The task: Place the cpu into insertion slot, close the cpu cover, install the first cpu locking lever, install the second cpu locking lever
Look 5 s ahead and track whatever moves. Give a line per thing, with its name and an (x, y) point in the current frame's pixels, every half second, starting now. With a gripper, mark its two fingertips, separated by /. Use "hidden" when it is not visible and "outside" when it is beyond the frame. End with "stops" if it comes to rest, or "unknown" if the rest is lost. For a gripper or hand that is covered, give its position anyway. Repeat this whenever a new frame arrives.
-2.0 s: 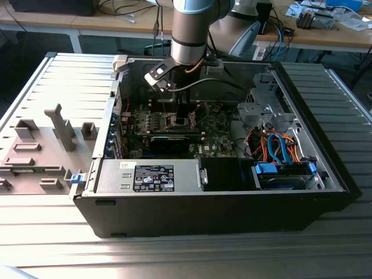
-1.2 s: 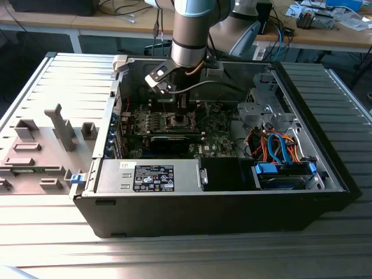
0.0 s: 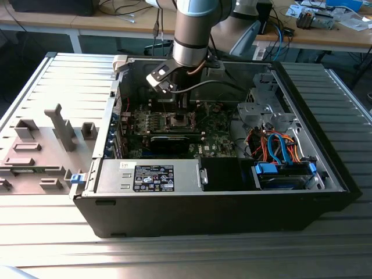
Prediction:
gripper: (180, 119)/(180, 119) (180, 116)/(180, 116) (180, 114)/(180, 114) (180, 109)/(180, 109) (181, 105)/(181, 105) (181, 102)/(181, 101) (181, 99)/(181, 99) stops

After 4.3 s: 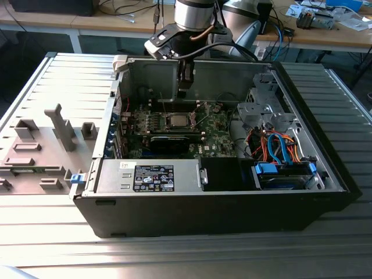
gripper: (181, 97)/(181, 97) (182, 97)/(182, 97) (185, 98)/(185, 97) (187, 98)/(187, 97) (190, 98)/(190, 98) (194, 98)/(194, 98) (198, 98)/(198, 98) (201, 98)/(201, 98) (204, 98)/(204, 98) (207, 98)/(207, 98) (211, 98)/(210, 98)

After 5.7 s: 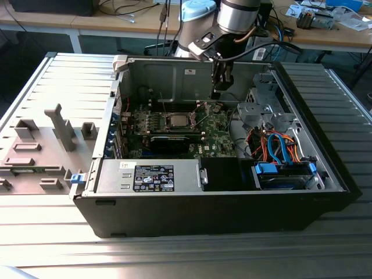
gripper: (215, 98)/(215, 98) (218, 98)/(218, 98) (221, 98)/(221, 98) (223, 98)/(223, 98) (227, 98)/(227, 98) (229, 99)/(229, 98) (226, 98)/(226, 98) (225, 98)/(225, 98) (226, 98)/(226, 98) stops

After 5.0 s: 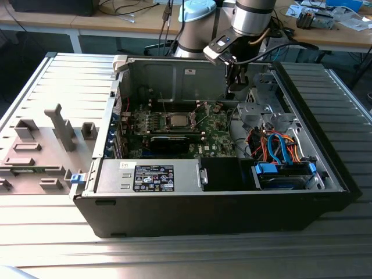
gripper: (229, 98)/(229, 98) (227, 98)/(227, 98) (221, 97)/(221, 97) (216, 97)/(216, 97) (211, 96)/(211, 96) (207, 96)/(207, 96) (202, 96)/(202, 96) (198, 96)/(198, 95) (196, 96)/(196, 95) (195, 95)/(195, 95) (193, 95)/(193, 95)

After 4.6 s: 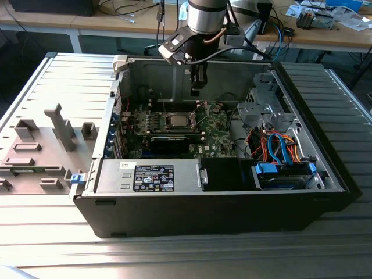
gripper: (195, 95)/(195, 95) (192, 95)/(192, 95) (193, 96)/(193, 96) (202, 97)/(202, 97) (212, 99)/(212, 99) (216, 102)/(216, 102) (216, 106)/(216, 106) (212, 109)/(212, 109) (211, 109)/(211, 109) stops

